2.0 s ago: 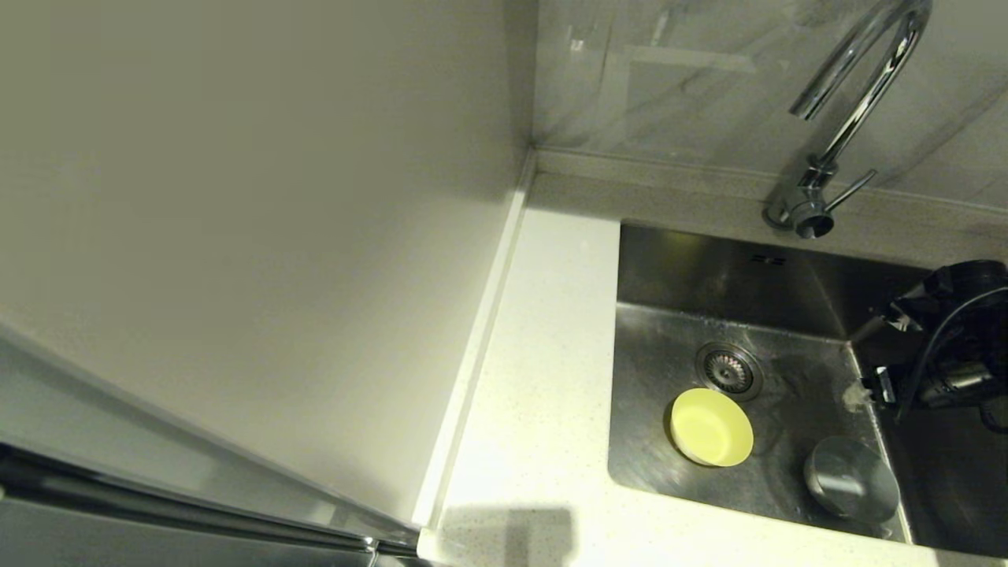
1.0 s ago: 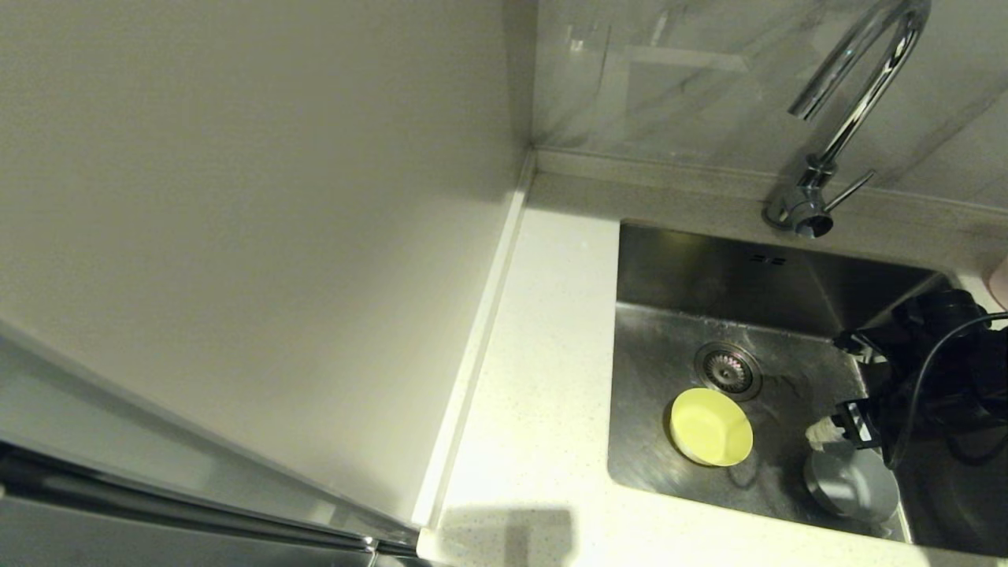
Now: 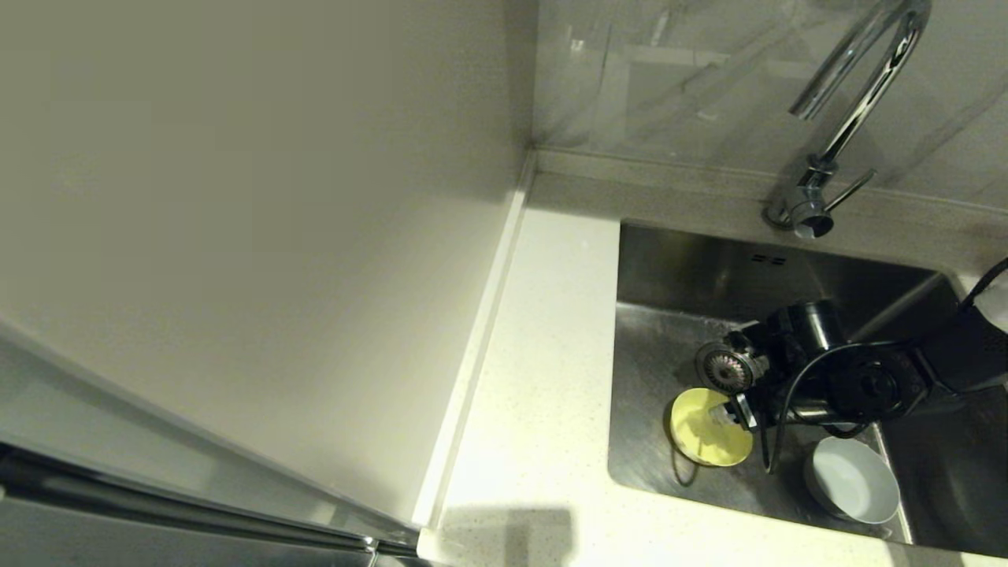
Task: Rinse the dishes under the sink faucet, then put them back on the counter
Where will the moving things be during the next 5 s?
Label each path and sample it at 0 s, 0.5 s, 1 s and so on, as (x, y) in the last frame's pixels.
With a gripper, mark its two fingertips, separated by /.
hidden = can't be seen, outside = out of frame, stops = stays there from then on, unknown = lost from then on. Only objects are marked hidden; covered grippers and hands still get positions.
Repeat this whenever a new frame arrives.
yellow bowl: (710, 427) (710, 427) (710, 427) (710, 427) (710, 427) (712, 423) (721, 401) (744, 376) (826, 332) (980, 200) hidden
robot's right gripper: (724, 420)/(779, 402) (726, 425)/(778, 403) (727, 434)/(778, 411) (725, 427)/(777, 405) (726, 425)/(778, 404) (740, 421)/(765, 411) (754, 406)/(756, 406) (783, 372)/(785, 372) (873, 334)/(875, 334) outside outside

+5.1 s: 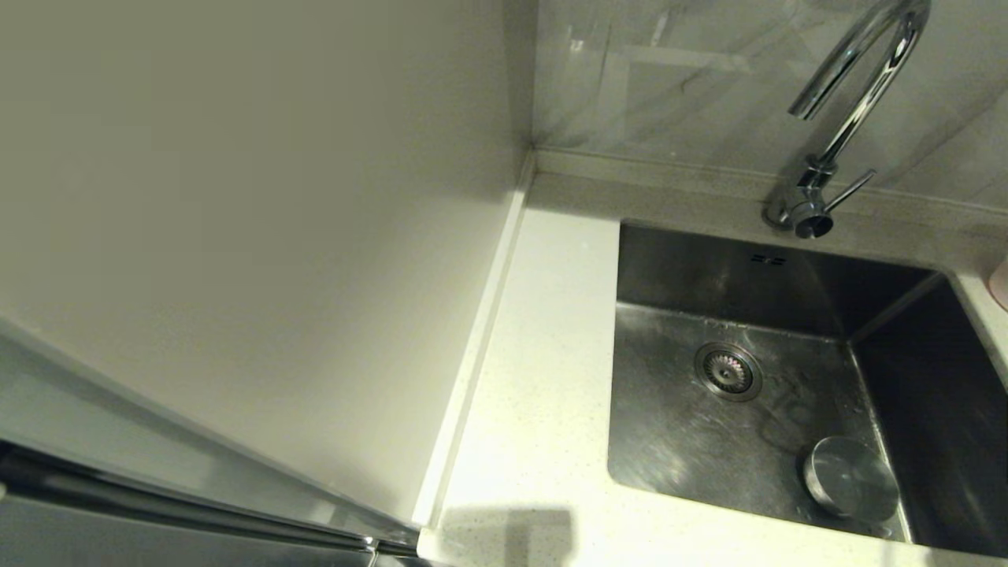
robot's right gripper: outside outside outside outside outside outside outside outside (1006, 297)/outside (902, 414)/outside (877, 468)/(985, 488)

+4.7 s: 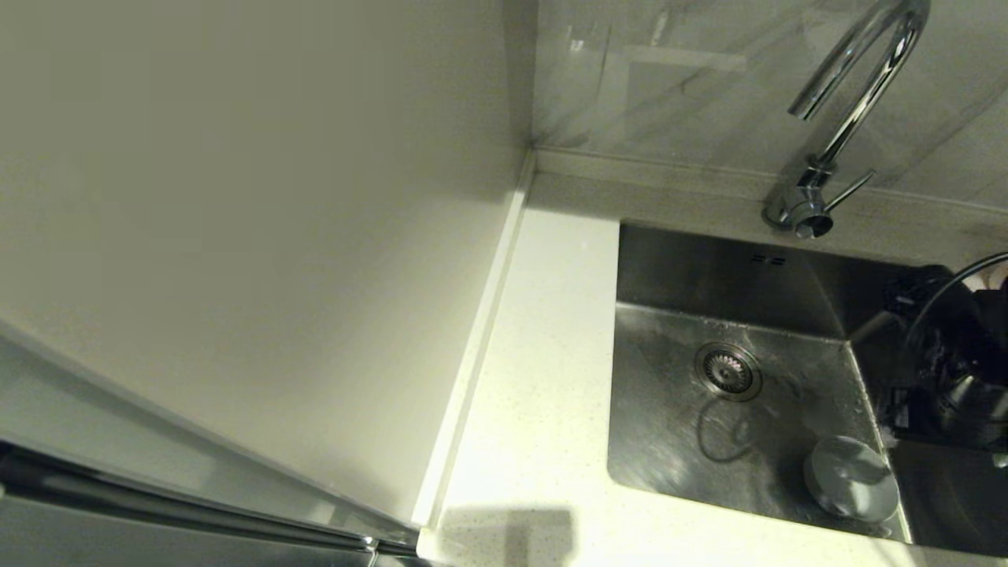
pale blue bowl: (852, 480) (852, 480) (852, 480) (852, 480) (852, 480) (852, 480) (852, 480) (852, 480) (852, 480) (879, 486) (879, 474)
robot's right gripper: (904, 448)/outside (859, 469)/(963, 487) (809, 441)/(897, 461) (813, 451)/(895, 483) (831, 459)/(856, 469) (837, 457)/(865, 464) (810, 445)/(869, 461) (799, 451)/(866, 471) (809, 447)/(858, 462) (841, 461)/(843, 462) (841, 448)/(843, 449)

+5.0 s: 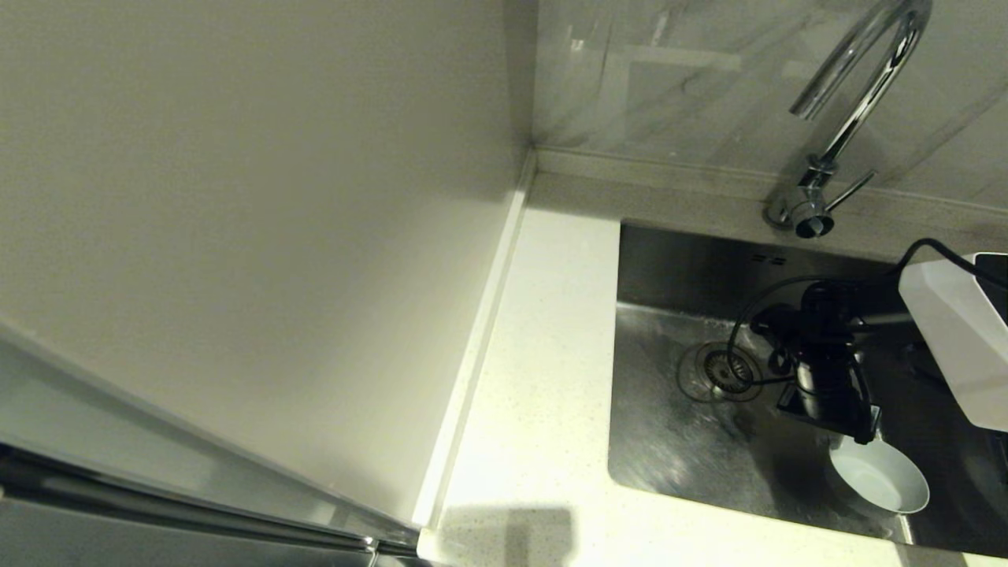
pale blue bowl: (879, 474) (816, 444) (772, 416) (853, 408) (923, 400) hidden hidden hidden hidden hidden hidden
robot's right gripper: (841, 448)/(843, 449) (802, 416)/(804, 417) (743, 373)/(745, 375) (752, 345)/(754, 346) (917, 372)/(920, 373) outside outside outside outside outside outside

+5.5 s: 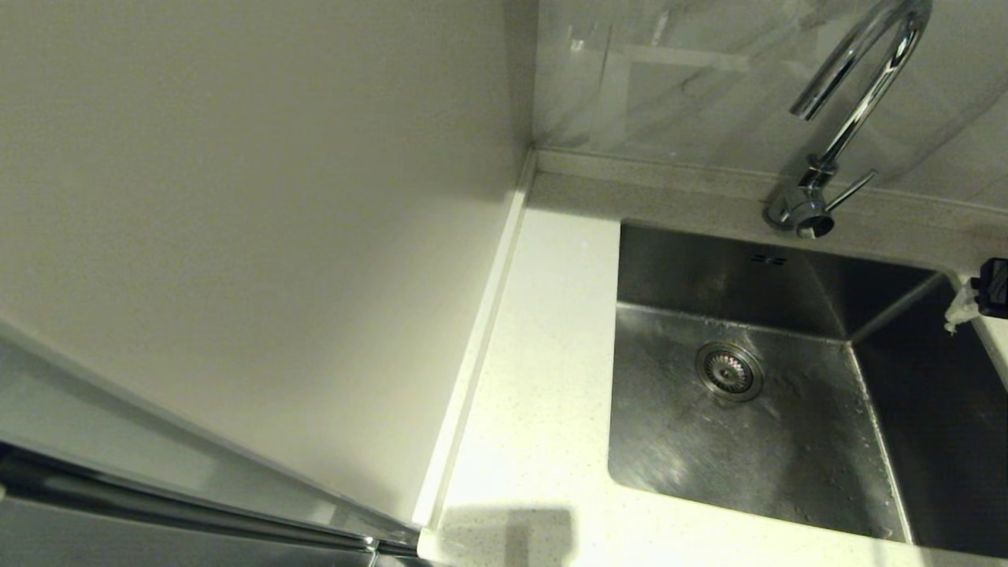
robot's right gripper: (972, 329)/outside (992, 332)/outside outside outside outside outside outside outside outside outside outside

